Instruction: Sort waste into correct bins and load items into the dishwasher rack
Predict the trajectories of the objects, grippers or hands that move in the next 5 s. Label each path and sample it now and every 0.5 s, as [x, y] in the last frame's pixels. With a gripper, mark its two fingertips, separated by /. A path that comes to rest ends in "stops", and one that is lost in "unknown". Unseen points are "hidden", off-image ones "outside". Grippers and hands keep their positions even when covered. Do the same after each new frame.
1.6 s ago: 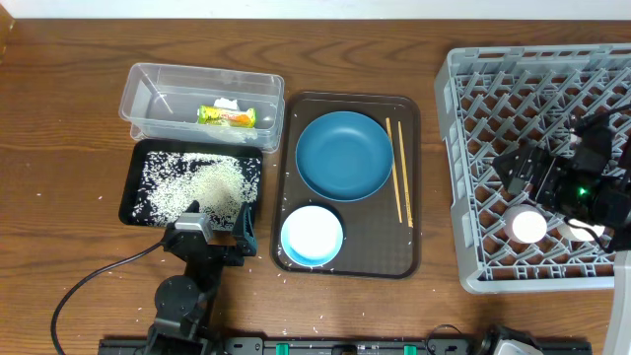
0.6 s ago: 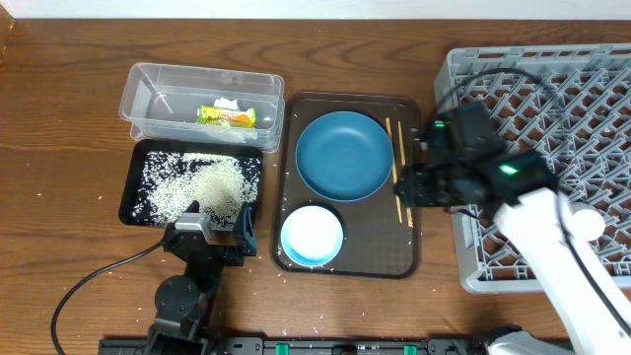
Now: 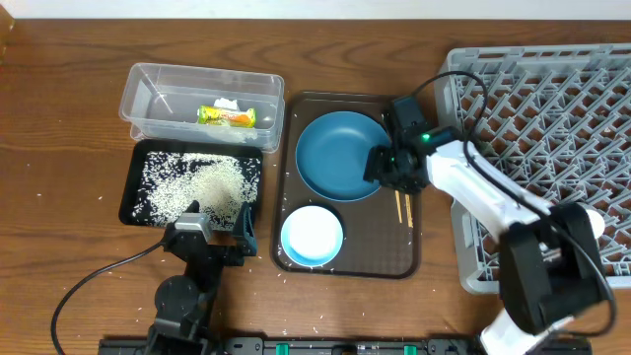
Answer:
dark blue plate: [344, 156] [440, 122] [536, 88] [588, 92] [585, 107] [569, 111] stops
wooden chopstick: [394, 171] [394, 171] [394, 171] [394, 171] [394, 171] [394, 171] [394, 171] [395, 166] [398, 146] [432, 122] [480, 106]
robot's right gripper: [367, 173]/[390, 181] [386, 175]/[386, 175] [558, 134]/[558, 134] outside [601, 115]/[610, 114] [536, 114]/[580, 104] [402, 158]/[426, 153] [378, 177]/[396, 177] [388, 179]/[388, 179] [452, 118]/[452, 118] [466, 128]/[478, 128]

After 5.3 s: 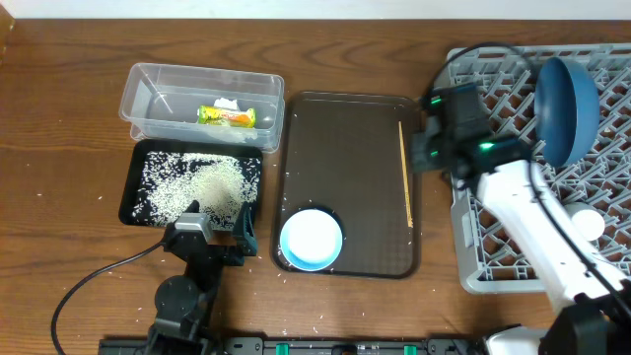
wooden chopstick: [405, 175] [410, 164] [415, 153] [429, 149] [449, 149] [469, 150] stops
light blue bowl: [311, 240] [311, 240] [311, 240] [311, 240] [311, 240] [311, 240] [310, 243] [311, 242] [400, 196] [490, 151] [544, 126]
robot's right gripper: [406, 148]/[426, 146] [398, 165]/[412, 165] [403, 168]/[403, 168] [496, 116]/[496, 116] [447, 127]/[471, 124] [348, 177]/[372, 171] [322, 209]/[341, 205] [337, 230]/[339, 230] [383, 185]/[383, 185] [560, 162]/[560, 162] [582, 149]/[582, 149]

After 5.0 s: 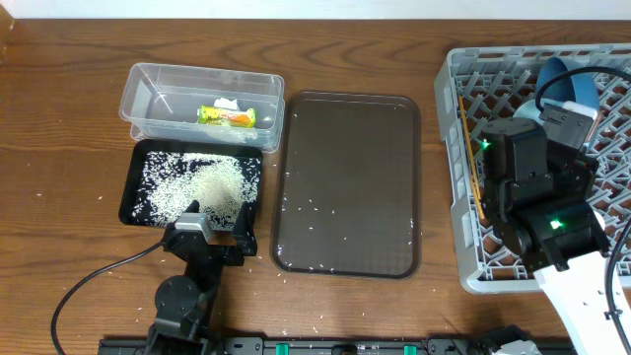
light blue bowl: [544, 126] [539, 114] [533, 102] [522, 111] [517, 119] [524, 123] [527, 122] [525, 122] [524, 123] [528, 124] [532, 125]
robot's right gripper: [582, 149]/[582, 149] outside [562, 116]/[562, 116] [540, 102]/[540, 102] [506, 120]/[529, 111] [485, 118]/[513, 108] [469, 159]/[494, 165] [477, 149]/[492, 169] [483, 123]/[501, 141] [486, 124]/[516, 123] [495, 133]/[498, 133]

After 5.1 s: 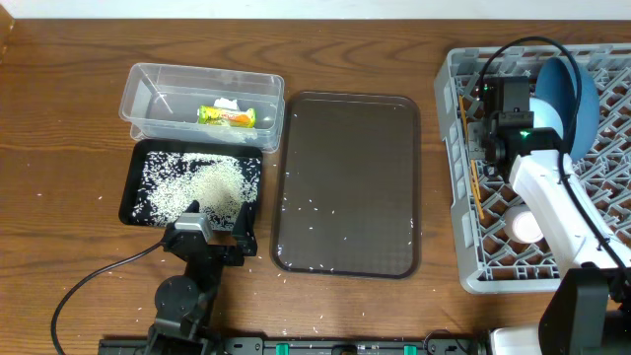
light blue bowl: [532, 125] [529, 126] [516, 130] [503, 133] [497, 135] [498, 135] [498, 135] [495, 136] [492, 135] stops
robot's right gripper: [497, 132]/[497, 132] [482, 120]/[482, 120] [464, 125]/[464, 125] [456, 138]/[479, 136] [493, 157]/[521, 172] [500, 164]/[519, 182] [499, 163]/[513, 177] [504, 158]/[513, 168] [504, 161]/[504, 161] [537, 129]/[537, 129] [521, 148]/[534, 154]

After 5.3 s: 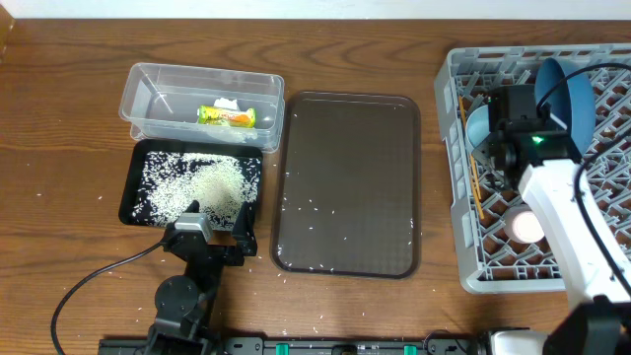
light blue bowl: [496, 133] [494, 135] [488, 137] [510, 130] [505, 118] [499, 117] [493, 124] [486, 131] [478, 134] stops
robot's right gripper: [498, 156]/[513, 169] [496, 157]/[506, 168] [506, 162]/[506, 162] [542, 149]/[542, 149] [553, 122]/[553, 122] [541, 101]/[541, 101] [531, 105]/[531, 105] [485, 110]/[503, 95] [445, 107]/[488, 92] [391, 211]/[449, 175] [391, 235]/[443, 193]

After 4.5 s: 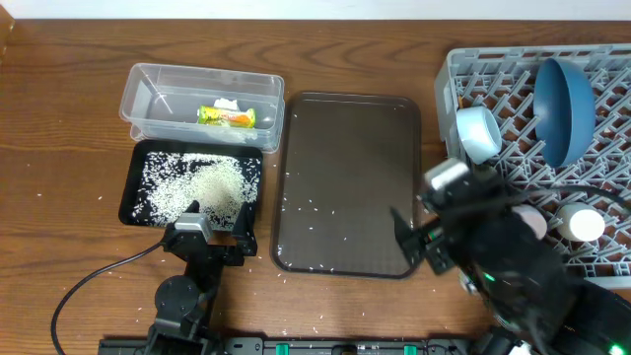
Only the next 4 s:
robot's right gripper: [391, 211]/[449, 175] [391, 235]/[443, 193] [417, 188]/[474, 160] [425, 232]/[474, 207] [427, 220]/[477, 199] stops

